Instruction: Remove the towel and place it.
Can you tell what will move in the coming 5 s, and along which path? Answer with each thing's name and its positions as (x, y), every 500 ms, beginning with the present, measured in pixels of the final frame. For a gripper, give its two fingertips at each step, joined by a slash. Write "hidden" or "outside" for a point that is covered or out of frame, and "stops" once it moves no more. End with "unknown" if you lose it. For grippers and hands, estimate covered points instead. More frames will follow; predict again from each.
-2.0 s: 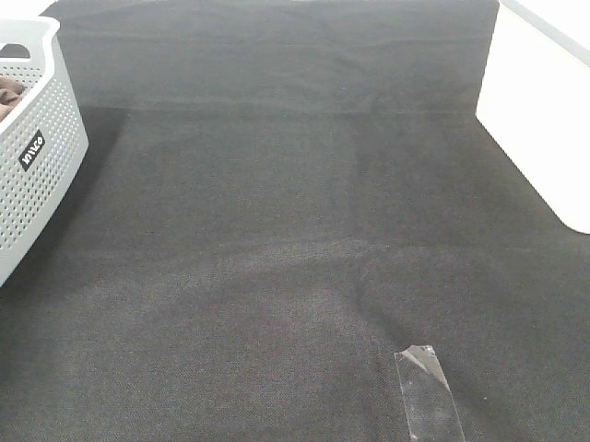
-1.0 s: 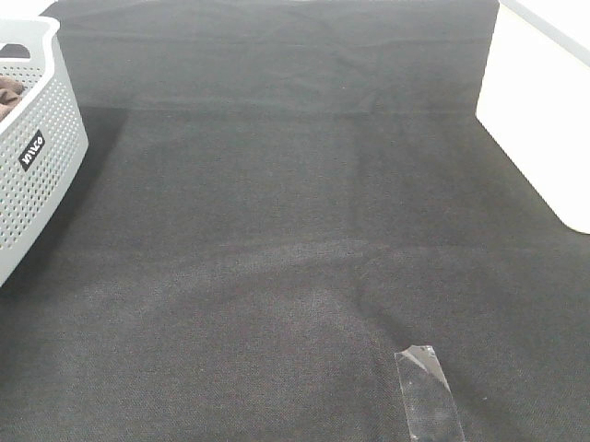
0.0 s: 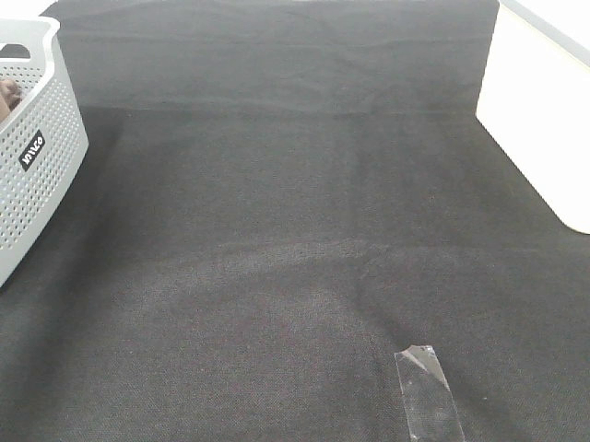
brown towel: (7, 94) (57, 65) (101, 54) (134, 70) (143, 70) (149, 74) (156, 78) (220, 91) (292, 106) (303, 80) (273, 60)
right gripper: outside outside (437, 128)/(483, 84) (320, 88)/(348, 55) (222, 103)/(260, 68) (209, 109)/(233, 85) (209, 114)/(216, 103) outside outside outside outside

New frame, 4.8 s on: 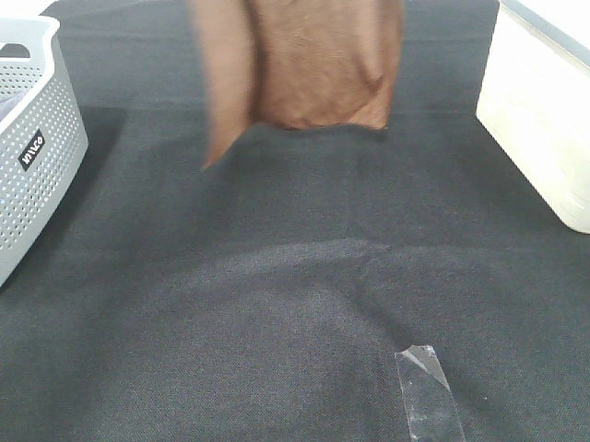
brown towel: (297, 55) (236, 68) (250, 64) (267, 58) (278, 51) (284, 60) (282, 64) (270, 64) (265, 67) (254, 95) (267, 184)
right gripper: outside outside outside outside outside outside outside outside outside (463, 44)/(459, 38) (514, 155)/(511, 147)

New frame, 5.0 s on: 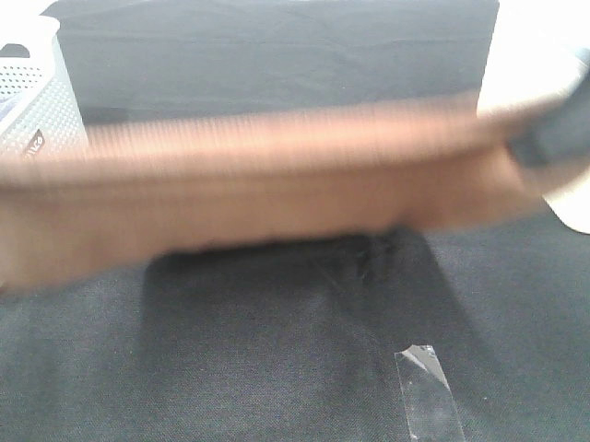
brown towel: (267, 184) (283, 266) (281, 290) (281, 294) stops
right gripper: (514, 155)/(511, 147) (521, 338)/(518, 330) (507, 439)/(512, 440) outside outside outside outside outside (438, 424)/(526, 424) (449, 307)/(533, 311) (459, 190)/(540, 197)

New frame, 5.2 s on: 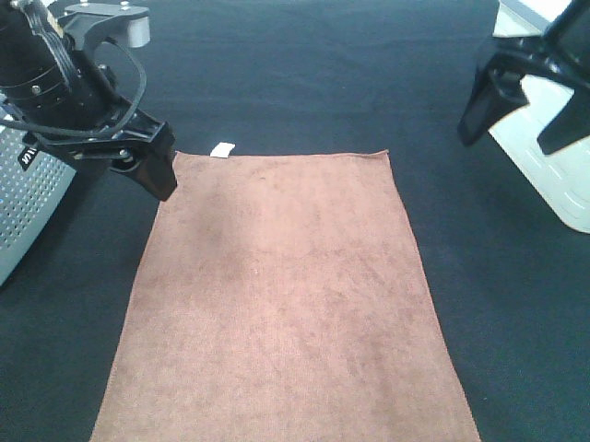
left gripper: (98, 178)/(167, 198) (104, 172)/(171, 190) (133, 168)/(197, 182) (152, 174)/(212, 187) (157, 169)/(218, 178) (155, 171)/(216, 181) (150, 167)/(209, 175) (144, 162)/(202, 166) (137, 157)/(194, 158) (140, 166)/(192, 168) (152, 171)/(201, 171)
right gripper: (464, 143)/(543, 152) (447, 132)/(523, 144) (428, 132)/(500, 144) (413, 147)/(479, 154) (409, 155)/(471, 161) (407, 156)/(469, 162) (400, 150)/(460, 157) (391, 143)/(448, 150) (382, 136)/(437, 144) (370, 155)/(420, 161) (358, 162)/(406, 163)

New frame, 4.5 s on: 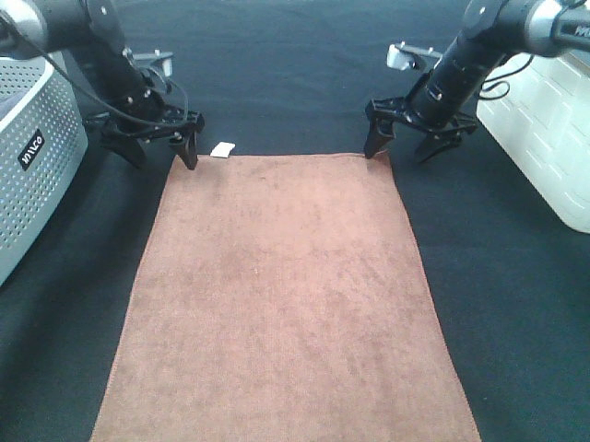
brown towel: (284, 295) (284, 295) (284, 295) (284, 295) (284, 294) (284, 283) (286, 267) (286, 263) (285, 270) (285, 275) (285, 276)
left gripper: (140, 167)/(192, 168) (153, 172)/(202, 171) (169, 176)/(209, 174) (196, 175)/(202, 175) (200, 165)/(206, 165) (200, 125)/(205, 125) (198, 86)/(204, 86) (198, 81)/(204, 81) (199, 105)/(206, 104) (199, 123)/(210, 120) (196, 128)/(212, 123)
right gripper: (369, 157)/(419, 162) (357, 162)/(405, 163) (348, 167)/(388, 164) (358, 168)/(362, 167) (357, 161)/(361, 160) (354, 109)/(359, 108) (364, 74)/(370, 73) (363, 74)/(369, 74) (361, 102)/(367, 102) (359, 106)/(368, 107) (366, 106)/(377, 108)

